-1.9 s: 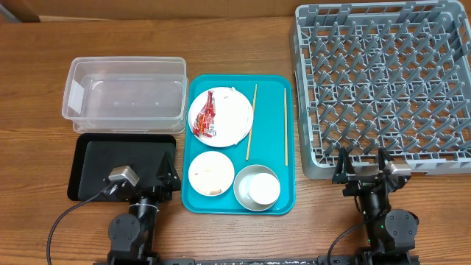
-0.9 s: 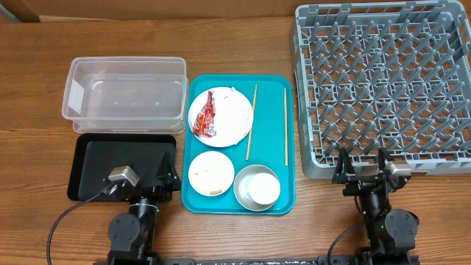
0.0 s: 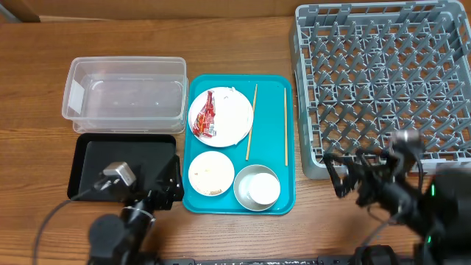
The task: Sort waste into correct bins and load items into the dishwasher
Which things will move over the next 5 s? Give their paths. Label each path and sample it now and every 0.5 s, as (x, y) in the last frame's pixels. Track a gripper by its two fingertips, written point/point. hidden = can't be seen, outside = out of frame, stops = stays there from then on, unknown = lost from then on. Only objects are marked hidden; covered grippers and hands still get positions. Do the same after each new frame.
white cup: (264, 188) (264, 188) (264, 188) (255, 174) (254, 143) (256, 140) (267, 141) (339, 138) (328, 148) stops
robot's left gripper: (145, 159)/(175, 156) (180, 140)/(213, 138) (239, 175)/(263, 183) (244, 182)/(244, 182) (241, 137)/(241, 137) (248, 142)/(248, 142) (246, 142)/(252, 144) (221, 146)/(244, 148) (212, 155)/(234, 156) (217, 168)/(234, 170) (230, 170)/(233, 170)
robot's right gripper: (325, 155)/(355, 148) (313, 132)/(342, 131) (312, 136)/(341, 136) (312, 137)/(341, 136) (283, 152)/(302, 136) (255, 157)/(269, 134) (270, 151)/(282, 138) (337, 143)/(360, 149) (325, 137)/(361, 149) (327, 128)/(363, 140) (324, 132)/(359, 144)

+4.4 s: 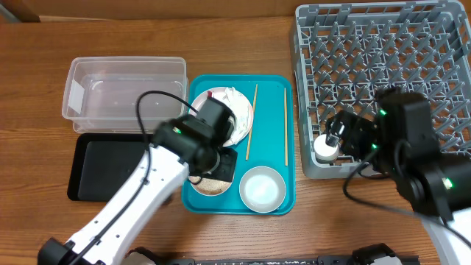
pink bowl: (211, 173) (210, 171) (204, 166) (177, 154) (162, 147) (164, 144) (157, 136) (169, 148) (198, 170) (210, 177) (210, 177)
rice: (210, 177) (209, 175) (203, 171) (172, 161) (146, 166) (147, 168) (149, 166) stops
robot's left gripper: (212, 168)/(232, 171) (227, 167)/(236, 167) (227, 174)/(227, 174) (187, 144)/(187, 144) (154, 134)/(154, 134) (155, 133)/(155, 133) (155, 135)/(155, 135) (178, 147)/(178, 147) (219, 175)/(220, 175) (205, 149)/(229, 150) (221, 111)/(254, 116)
robot's right gripper: (328, 124)/(364, 137) (324, 132)/(360, 144) (324, 132)/(359, 144) (323, 132)/(359, 144) (323, 132)/(359, 144) (323, 133)/(359, 145) (323, 133)/(359, 145) (323, 130)/(358, 142) (323, 132)/(359, 144) stops

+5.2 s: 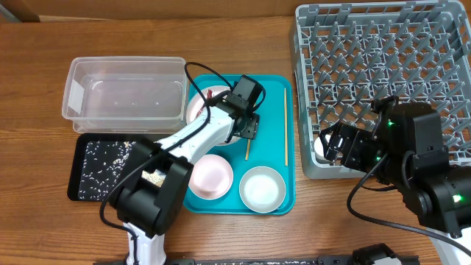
white plate: (218, 116) (204, 103) (192, 100) (213, 115) (221, 121) stops
crumpled white napkin: (231, 112) hidden hidden (241, 118) (232, 112) (183, 93) (137, 107) stops
red wrapper: (203, 115) hidden hidden (205, 119) (205, 119) (205, 119) (204, 119) (204, 120) (203, 120) (205, 123) (192, 123)
wooden chopstick: (252, 122) (252, 122) (252, 122) (254, 122) (277, 124) (283, 124) stops
clear plastic bin: (125, 93) (116, 93) stops
robot's left gripper: (228, 123)/(250, 127) (236, 99)/(237, 99) (227, 90)/(227, 90) (253, 121)/(253, 121) (250, 124)/(250, 124) (165, 85)/(168, 84) (194, 98)/(212, 98) (205, 126)/(208, 126) (189, 87)/(193, 87) (200, 115)/(212, 116) (196, 101)/(196, 101)

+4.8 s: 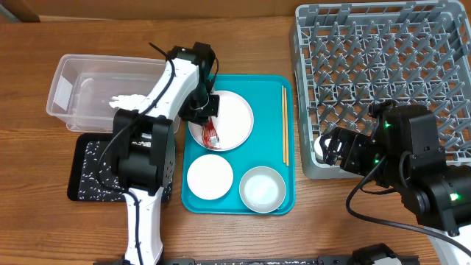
red wrapper: (209, 128) (167, 114) (142, 106) stops
robot's left gripper: (206, 124)/(206, 124) (129, 81)/(146, 76) (122, 93)/(163, 85) (93, 118)/(148, 109) (96, 116)/(150, 108) (92, 105)/(149, 103) (132, 139)/(177, 145) (150, 154)/(188, 161) stops
robot's right gripper: (322, 141)/(358, 151) (322, 141)/(357, 151) (322, 141)/(358, 150) (320, 141)/(358, 150) (318, 140)/(356, 149) (318, 140)/(356, 149) (318, 140)/(356, 150) (318, 140)/(356, 150) (318, 140)/(356, 150) (311, 133)/(342, 140) (270, 189)/(294, 186)

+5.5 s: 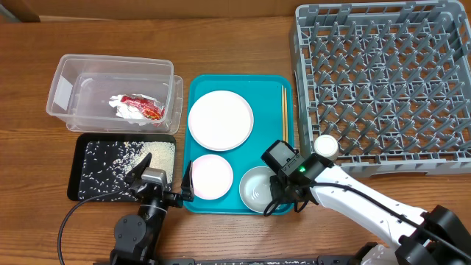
grey bowl: (262, 189) (295, 129) (374, 93) (400, 92) (382, 107) (361, 116) (361, 116) (361, 116) hidden (361, 116) (361, 116)
pink bowl: (210, 177) (210, 177) (210, 177) (210, 177) (210, 177) (210, 177) (220, 177) (295, 136) (402, 79) (423, 97) hidden
robot's right gripper: (283, 193)/(288, 192) (313, 150)/(314, 150) (408, 104)/(408, 104) (416, 113)/(416, 114) (382, 124)/(397, 128) (279, 122)/(303, 125) (230, 186)/(242, 186) (296, 139)/(296, 139) (446, 101)/(447, 101) (437, 112)/(438, 112) (404, 124)/(421, 127)

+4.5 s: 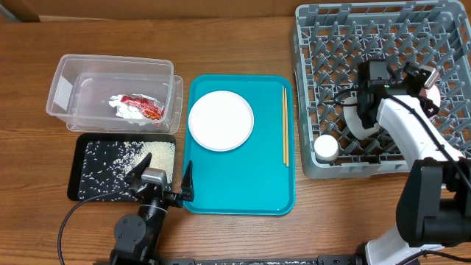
pink bowl: (422, 98) hidden hidden (385, 115) stops
wooden chopstick: (283, 124) (283, 124) (283, 124) (283, 124) (283, 124) (283, 124) (283, 124) (283, 124) (275, 126) (287, 110) (305, 89)
robot's right gripper: (437, 112)/(437, 112) (402, 123)/(419, 126) (289, 124)/(310, 124) (272, 147)/(283, 145) (275, 145)/(286, 143) (274, 148)/(283, 146) (275, 146)/(284, 143) (275, 138)/(284, 135) (278, 143)/(279, 143) (274, 134)/(274, 134) (269, 120)/(269, 120)

